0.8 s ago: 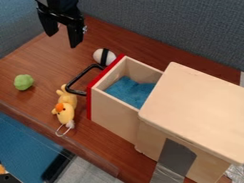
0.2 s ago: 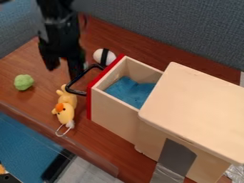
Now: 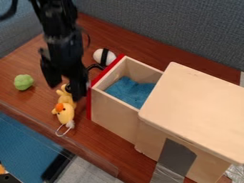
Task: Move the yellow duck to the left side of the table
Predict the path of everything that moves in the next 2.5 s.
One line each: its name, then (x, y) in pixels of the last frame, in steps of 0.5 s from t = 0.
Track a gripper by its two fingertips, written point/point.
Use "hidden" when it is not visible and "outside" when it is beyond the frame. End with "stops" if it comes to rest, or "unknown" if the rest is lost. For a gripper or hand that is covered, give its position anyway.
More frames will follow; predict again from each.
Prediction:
yellow plush duck: (66, 106) (65, 105) (60, 103) (48, 96) (42, 60) (44, 38)
black robot gripper: (55, 86)/(78, 100) (50, 100)/(74, 115) (44, 108)/(64, 123) (32, 104)/(45, 114) (26, 70)/(39, 76) (30, 46)/(42, 51)

